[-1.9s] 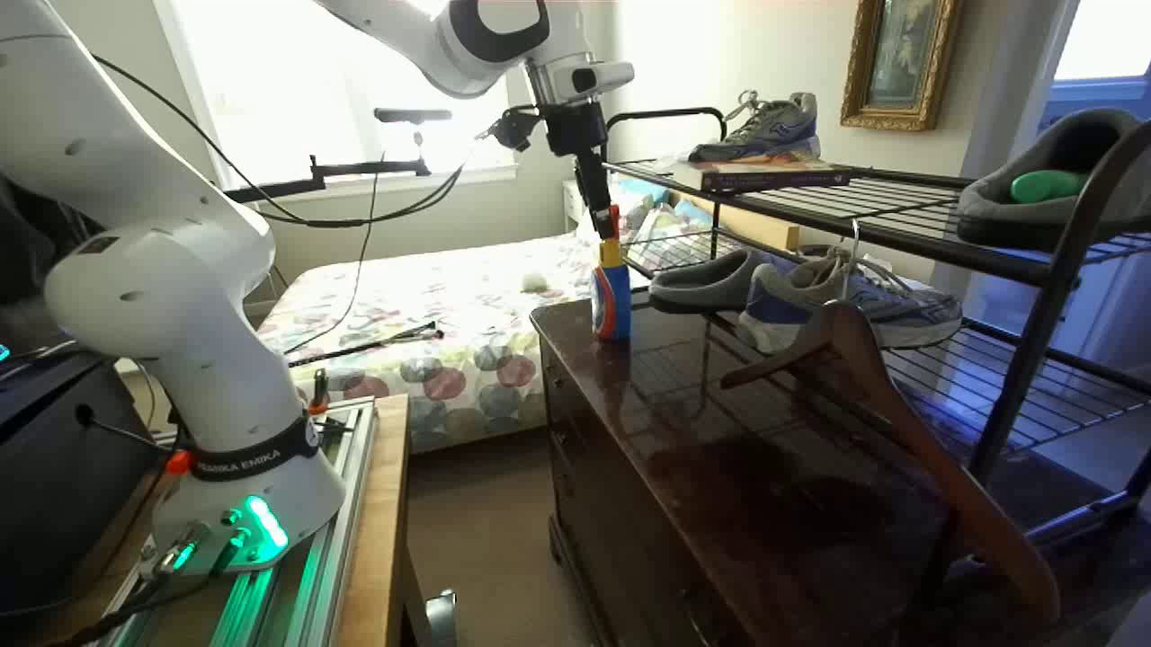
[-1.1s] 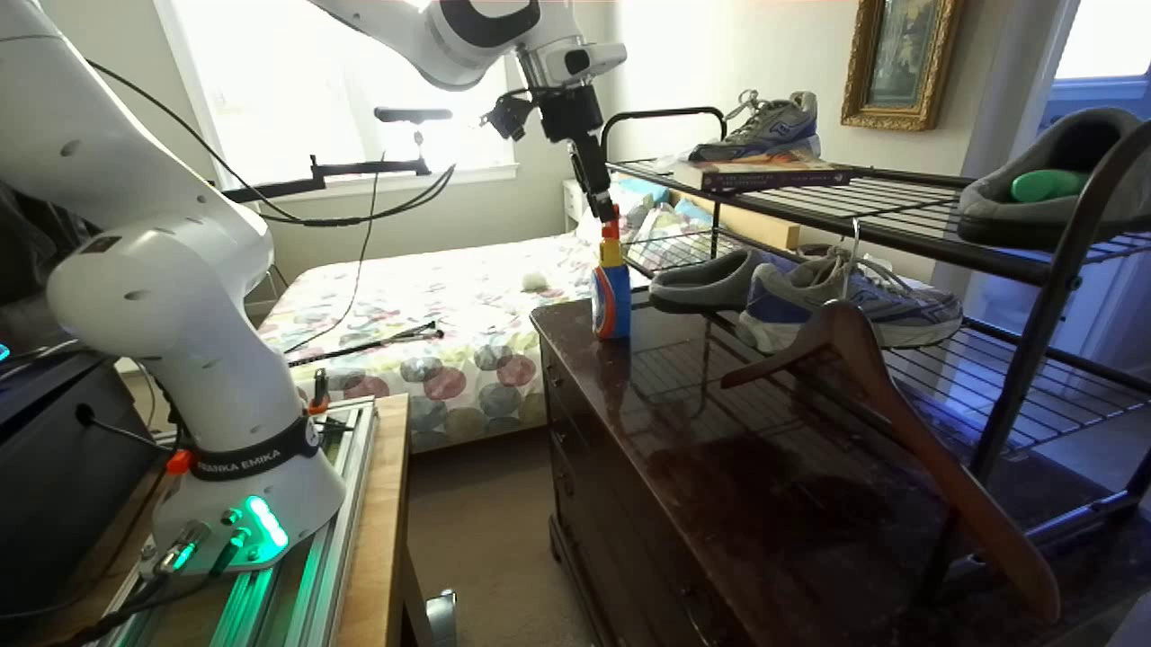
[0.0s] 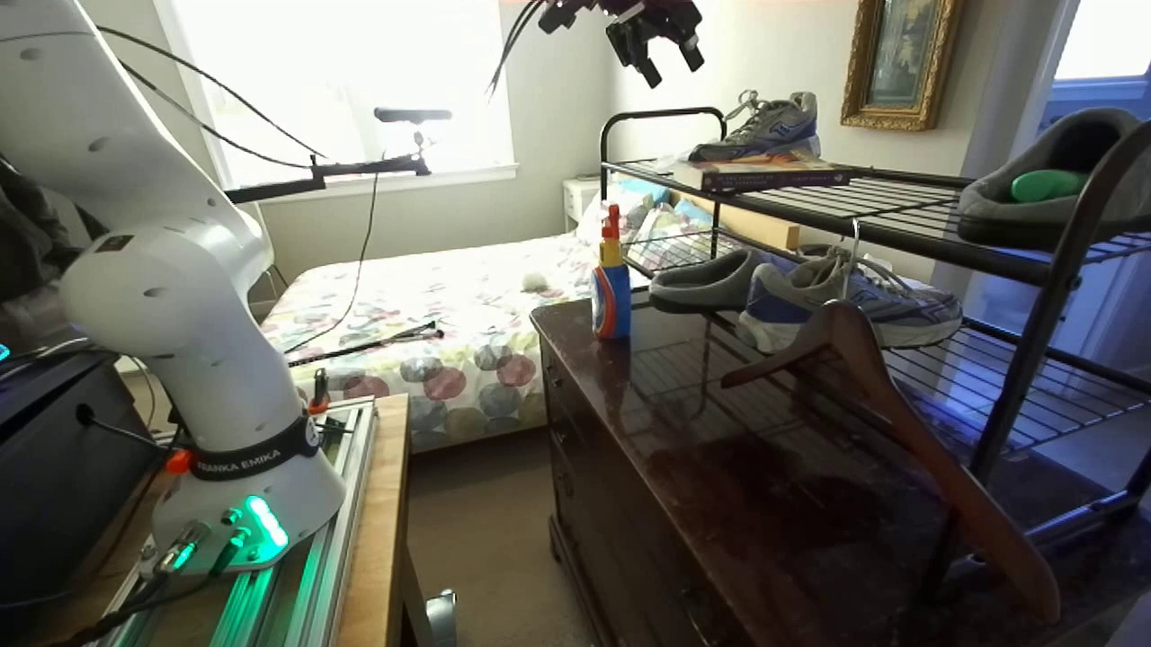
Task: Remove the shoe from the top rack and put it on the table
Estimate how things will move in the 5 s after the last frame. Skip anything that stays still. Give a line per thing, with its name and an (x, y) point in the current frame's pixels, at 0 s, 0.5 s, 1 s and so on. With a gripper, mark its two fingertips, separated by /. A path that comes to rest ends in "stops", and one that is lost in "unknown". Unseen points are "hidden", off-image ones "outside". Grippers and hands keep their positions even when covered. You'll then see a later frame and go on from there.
gray and blue running shoe: (763, 131) (763, 131) (763, 131) (763, 131) (763, 131) (763, 131) (763, 131) (763, 131) (749, 105) (734, 76) (716, 44)
gripper: (698, 68)/(660, 85) (719, 61)/(678, 75) (730, 47)/(688, 63) (775, 45)/(731, 62) (801, 70)/(757, 82) (794, 102)/(750, 110) (791, 117)/(748, 123) (787, 128)/(754, 131) (778, 124)/(759, 126) (766, 89)/(750, 92) (737, 19)/(722, 27)

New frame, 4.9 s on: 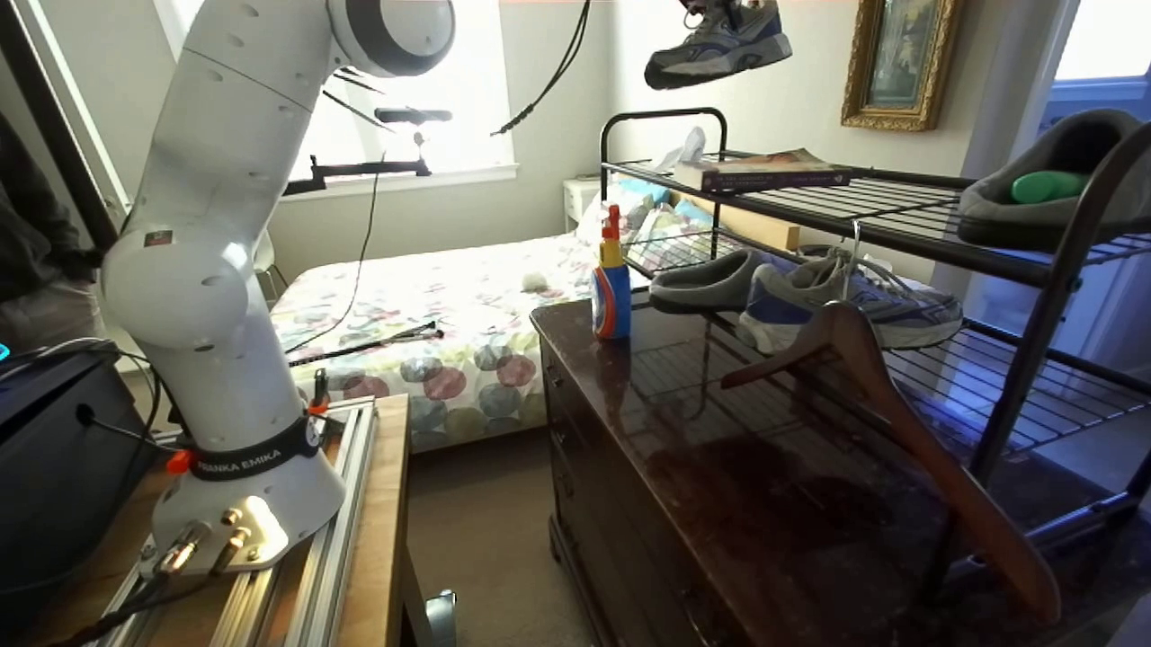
gray and blue running shoe: (723, 45) (672, 41) (611, 56) (592, 105) (572, 155) (550, 203) (527, 250) (503, 298) (502, 310) (512, 310) (576, 308)
gripper: (740, 26)/(724, 34) (696, 14)/(681, 23) (641, 43)/(628, 48) (606, 80)/(595, 80) (593, 140)/(583, 137) (604, 195)/(594, 189) (580, 223)/(568, 217) (532, 305)/(515, 298) (531, 305)/(513, 298) (539, 306)/(519, 302) (578, 301)/(558, 302)

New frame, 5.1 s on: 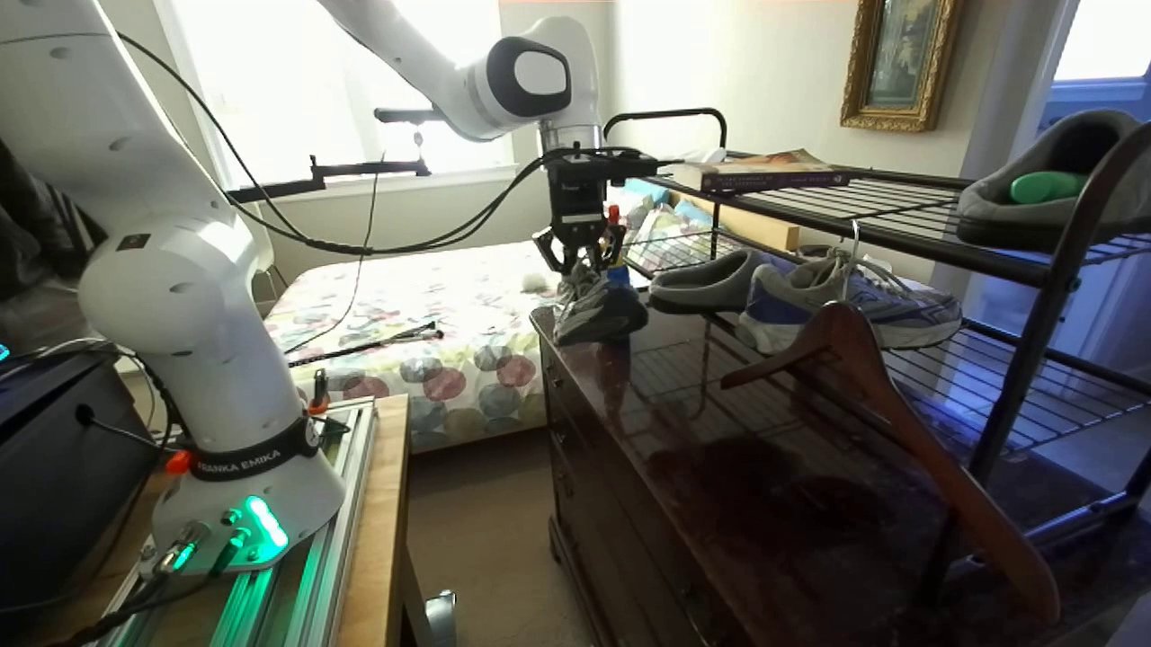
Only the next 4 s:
gray and blue running shoe: (597, 307) (621, 313) (627, 317) (625, 331) (623, 353) (621, 364) stops
gripper: (596, 297)/(576, 300) (626, 298)/(610, 304) (622, 298)/(606, 305) (624, 296)/(609, 304) (624, 318)/(609, 326) (621, 342)/(607, 349) (624, 330)/(588, 342) (604, 311)/(556, 322) (579, 310)/(523, 316)

